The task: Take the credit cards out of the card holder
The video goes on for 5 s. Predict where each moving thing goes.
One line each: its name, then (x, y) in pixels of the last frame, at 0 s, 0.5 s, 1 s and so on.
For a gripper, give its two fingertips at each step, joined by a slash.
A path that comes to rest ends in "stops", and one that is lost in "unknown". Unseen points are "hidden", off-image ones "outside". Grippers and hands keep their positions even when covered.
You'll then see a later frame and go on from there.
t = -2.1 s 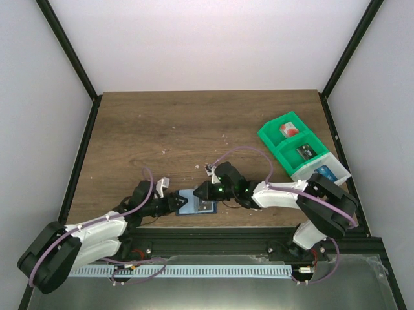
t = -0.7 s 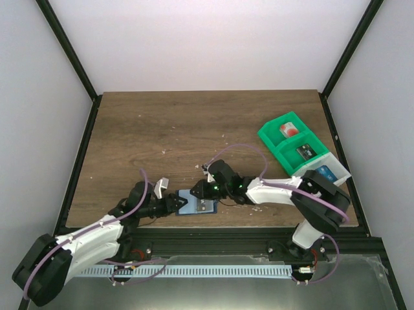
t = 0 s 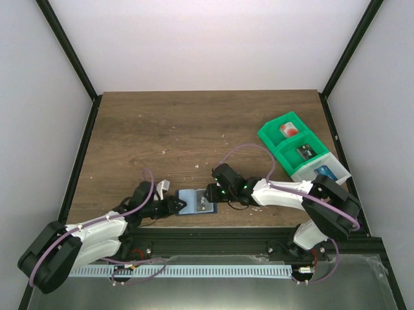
robot's right gripper: (204, 194)/(212, 194) (206, 194)/(212, 194) (207, 193)/(207, 193) (203, 191)/(203, 191) (195, 191)/(195, 191) (190, 192)/(191, 192) (189, 191)/(191, 191) (204, 194)/(211, 194) stops

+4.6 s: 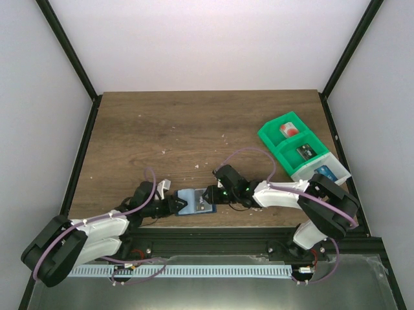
first black VIP card: (202, 200) (202, 200) (202, 200) (202, 200) (202, 200) (199, 198) (195, 198) (193, 199) stops
robot's left gripper: (183, 205)/(187, 203) (182, 205)/(187, 203) (182, 205)/(187, 203) (182, 205)/(187, 203) (182, 205)/(187, 203) (183, 205)/(187, 203) (183, 205)/(187, 204) (180, 207)/(184, 205) (173, 200)/(177, 198) (179, 201)/(180, 201) (185, 203)/(185, 203)
robot's right gripper: (203, 196)/(211, 196) (204, 195)/(211, 195) (199, 195)/(206, 195) (204, 195)/(206, 195) (204, 195)/(204, 195) (196, 192)/(196, 192) (192, 193)/(192, 193) (183, 195)/(186, 195) (179, 197)/(184, 198) (188, 190)/(194, 190) (197, 194)/(202, 195)

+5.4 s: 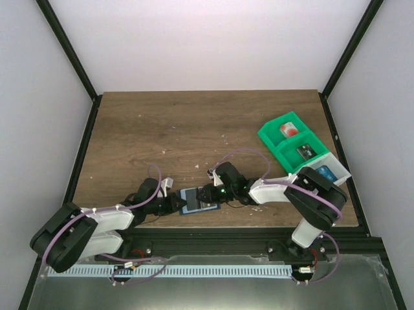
first black VIP card: (191, 200) (191, 199) (194, 198) (199, 193) (199, 182) (201, 175) (196, 180) (193, 182) (196, 180) (198, 177) (200, 176)
robot's left gripper: (186, 203)/(186, 203) (186, 203)/(186, 203) (185, 202)/(185, 202) (184, 202)/(186, 201) (189, 184)/(195, 180) (172, 171)/(179, 180) (180, 174)/(186, 190) (186, 183)/(189, 199) (192, 189)/(192, 189) (193, 178)/(193, 178) (196, 172)/(196, 172)
robot's right gripper: (197, 197)/(202, 197) (196, 197)/(200, 198) (197, 196)/(197, 196) (206, 190)/(206, 190) (207, 185)/(207, 185) (207, 174)/(207, 174) (204, 173)/(204, 173) (199, 182)/(199, 182) (199, 184)/(199, 184) (216, 178)/(219, 180) (215, 180)/(217, 178)

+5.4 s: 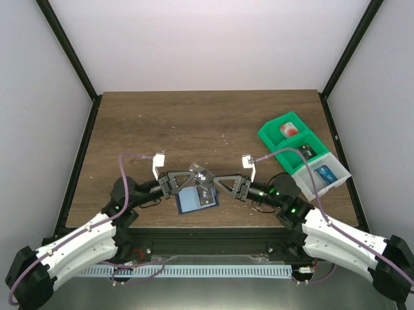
first black VIP card: (201, 176) (199, 176) (197, 176) (197, 176) (207, 167) (240, 138) (269, 143) (298, 148) (307, 150) stops
robot's left gripper: (195, 173)/(195, 173) (191, 174)/(191, 174) (189, 173)/(189, 173) (187, 174)/(187, 174) (187, 175)/(189, 176) (176, 168)/(191, 173) (177, 174)/(193, 183) (182, 178)/(196, 188) stops
robot's right gripper: (214, 179)/(215, 178) (209, 181)/(210, 181) (209, 180)/(209, 180) (208, 180)/(208, 180) (208, 178)/(208, 178) (257, 136)/(257, 136) (294, 144)/(294, 144) (312, 146)/(312, 146) (310, 150)/(310, 150) (312, 146)/(312, 146) (315, 147)/(317, 149)

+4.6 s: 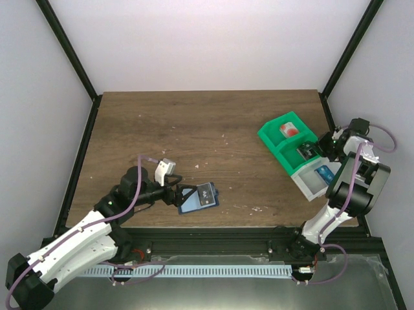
robot's left gripper: (182, 178)/(196, 188) (181, 177)/(196, 187) (181, 177)/(196, 186) (181, 177)/(195, 186) (178, 176)/(194, 184) (178, 176)/(192, 181) (188, 188)/(196, 188) (191, 192)/(196, 190) (190, 195)/(195, 192) stops
robot's right gripper: (313, 146)/(313, 146) (316, 147)/(318, 149) (313, 138)/(313, 138) (310, 144)/(310, 144) (315, 148)/(315, 148) (305, 140)/(307, 142) (260, 147)/(265, 150) (217, 187)/(220, 187) (212, 198)/(214, 198) (208, 205)/(208, 205) (206, 198)/(208, 197)

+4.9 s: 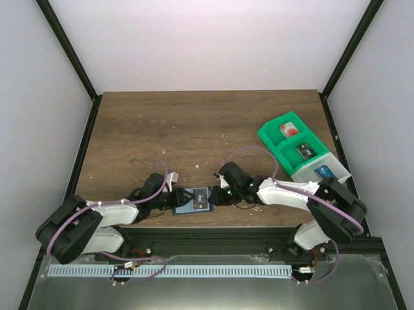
second black VIP card: (201, 198) (201, 198) (200, 198) (199, 198) (195, 197) (190, 194) (188, 190) (195, 195) (201, 201) (203, 203) (205, 198)
robot's left gripper: (188, 198)/(193, 196) (189, 197)/(194, 195) (192, 198)/(194, 197) (194, 197)/(194, 197) (190, 197)/(190, 197) (185, 196)/(185, 196) (180, 186)/(180, 186) (193, 189)/(193, 189) (194, 198)/(194, 198) stops
robot's right gripper: (208, 201)/(211, 201) (206, 199)/(207, 199) (206, 200)/(206, 200) (206, 200)/(206, 200) (206, 200)/(206, 200) (206, 200)/(206, 200) (209, 199)/(211, 199) (206, 187)/(210, 183) (206, 190)/(209, 186) (206, 191)/(207, 189) (206, 191)/(206, 191)

